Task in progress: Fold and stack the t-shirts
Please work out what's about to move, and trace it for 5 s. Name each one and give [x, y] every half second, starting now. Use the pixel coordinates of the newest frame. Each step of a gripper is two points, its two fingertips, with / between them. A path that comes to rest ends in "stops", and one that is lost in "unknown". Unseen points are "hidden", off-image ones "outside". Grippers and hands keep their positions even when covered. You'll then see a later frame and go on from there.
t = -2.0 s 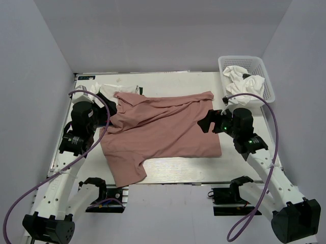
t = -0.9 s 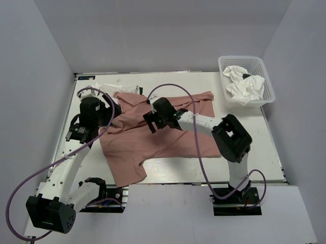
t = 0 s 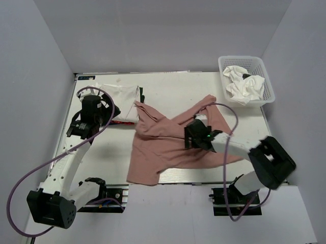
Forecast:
pink t-shirt with pixel print: [180, 142] [188, 148] [188, 148] [188, 148] [188, 148] [188, 148] [188, 148] [188, 148] [188, 148] [178, 128] [165, 114]
stack of folded t-shirts: [117, 105] [117, 105] [117, 105] [111, 102] [100, 92] [95, 86] [94, 86] [92, 84] stops
robot's left gripper: [103, 118]/[118, 108] [110, 110]/[124, 102] [101, 112]/[115, 104] [92, 111]/[104, 102] [81, 101]/[91, 90] [79, 93]/[88, 83] [88, 87]/[98, 76] [138, 108]/[149, 103] [161, 137]/[175, 135] [144, 115]/[157, 111] [130, 114]/[144, 109]
robot's right gripper: [188, 143]/[203, 142] [200, 139]/[216, 139] [195, 140]/[211, 138] [194, 138]/[209, 136] [189, 130]/[205, 128] [187, 128]/[202, 126] [186, 123]/[201, 121] [203, 138]/[218, 141] [208, 142]/[223, 147] [188, 123]/[202, 124] [187, 102]/[201, 103]

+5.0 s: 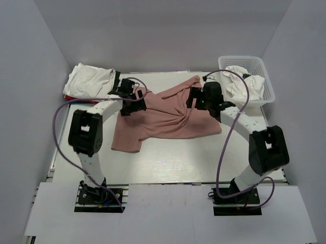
pink t-shirt with pixel print: [165, 113] [165, 113] [165, 113] [164, 107] [157, 98] [144, 115] [157, 127] [158, 141] [159, 146] [159, 141] [162, 131]
robot's left gripper: [130, 114]/[144, 109] [105, 152]/[119, 142] [116, 142]/[117, 142] [119, 105]/[119, 105] [84, 63]/[84, 63] [10, 43]/[10, 43] [95, 25]/[95, 25] [122, 81]/[136, 77] [115, 101]/[129, 95] [118, 120]/[132, 115] [126, 101]/[139, 97]
robot's right gripper: [187, 102]/[201, 103] [204, 120]/[219, 123] [211, 129]/[223, 133] [216, 112]/[216, 112] [246, 82]/[246, 82] [288, 81]/[288, 81] [241, 72]/[241, 72] [205, 98]/[219, 100] [194, 113]/[207, 113] [193, 121]/[208, 123] [200, 104]/[214, 107]

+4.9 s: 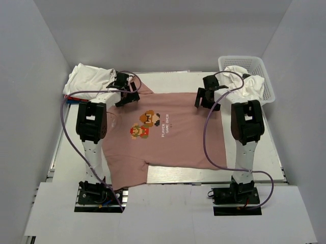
pink t-shirt with pixel print: [161, 132] [163, 127] [165, 124] [165, 124] [165, 124] [165, 123] [165, 121] [165, 114] [165, 108] stops
robot's left gripper: [124, 105]/[137, 100] [126, 105]/[140, 100] [115, 146]/[129, 137] [117, 178]/[130, 167] [126, 176]/[126, 176] [127, 161]/[127, 161] [130, 145]/[130, 145] [130, 113]/[130, 113] [130, 92]/[130, 92] [121, 98]/[134, 91] [124, 124]/[137, 117]
robot's right gripper: [199, 107]/[212, 110] [198, 96]/[211, 96] [189, 106]/[204, 105] [194, 113]/[209, 113] [204, 125]/[220, 129] [220, 155]/[234, 162] [224, 153]/[224, 153] [219, 126]/[219, 126] [221, 108]/[221, 108] [206, 102]/[221, 106] [194, 116]/[208, 118]

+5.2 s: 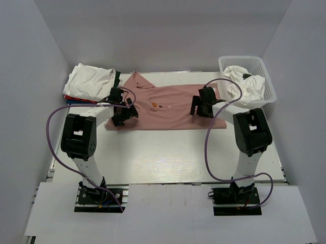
pink t-shirt with pixel print: [165, 106] [165, 105] [165, 105] [165, 106] [165, 126] [166, 136] stops
robot's left gripper: [124, 124]/[137, 117] [123, 124]/[136, 117] [125, 118]/[138, 112] [114, 125]/[127, 118] [113, 154]/[125, 143] [110, 152]/[122, 140] [118, 107]/[130, 99] [124, 100]/[131, 96] [129, 98]/[129, 98] [128, 97]/[128, 97] [125, 99]/[125, 99]
robot's right gripper: [194, 113]/[208, 115] [197, 98]/[211, 101] [194, 100]/[208, 101] [195, 113]/[209, 115] [198, 128]/[212, 132] [200, 137]/[215, 141] [199, 117]/[214, 120] [198, 112]/[213, 115] [197, 103]/[212, 105] [202, 102]/[216, 105] [204, 102]/[216, 105]

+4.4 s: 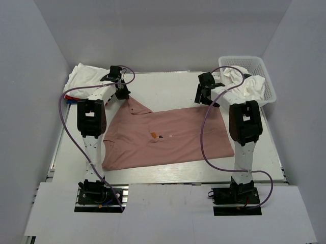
pink t-shirt with pixel print: [166, 137] [166, 137] [166, 137] [166, 137] [167, 140] [167, 142] [168, 144] [168, 144] [167, 135] [163, 126] [160, 121]
robot's left gripper: [128, 98]/[128, 98] [126, 97]/[126, 97] [125, 105]/[125, 105] [124, 103]/[124, 103] [123, 113]/[123, 113] [117, 136]/[117, 136] [112, 160]/[125, 149] [118, 138]/[130, 128] [126, 128]/[137, 118] [152, 84]/[160, 76] [162, 79]/[169, 71]
robot's right gripper: [201, 103]/[215, 106] [203, 101]/[216, 104] [206, 103]/[220, 107] [210, 107]/[216, 108] [214, 111]/[214, 111] [218, 113]/[218, 113] [216, 122]/[230, 125] [215, 114]/[231, 118] [196, 125]/[210, 127] [172, 157]/[183, 153] [167, 174]/[172, 166]

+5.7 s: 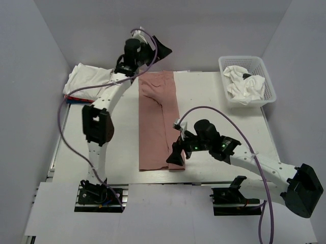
pink t-shirt with pixel print: [160, 121] [160, 121] [160, 121] [160, 121] [159, 112] [159, 104] stops
robot's left gripper: [160, 57]/[171, 51] [137, 141]/[150, 136] [137, 171]/[148, 167] [145, 167]/[145, 167] [150, 134]/[150, 134] [147, 103]/[147, 103] [146, 106]/[146, 106] [138, 99]/[149, 92] [130, 115]/[142, 108] [123, 128]/[137, 120] [132, 133]/[145, 126]
robot's right gripper: [166, 160]/[172, 148] [177, 167]/[187, 159] [175, 175]/[185, 167] [181, 169]/[181, 169] [174, 132]/[174, 132] [173, 99]/[173, 99] [175, 99]/[175, 99] [166, 98]/[180, 95] [156, 108]/[167, 104] [151, 92]/[162, 90] [176, 117]/[188, 116]

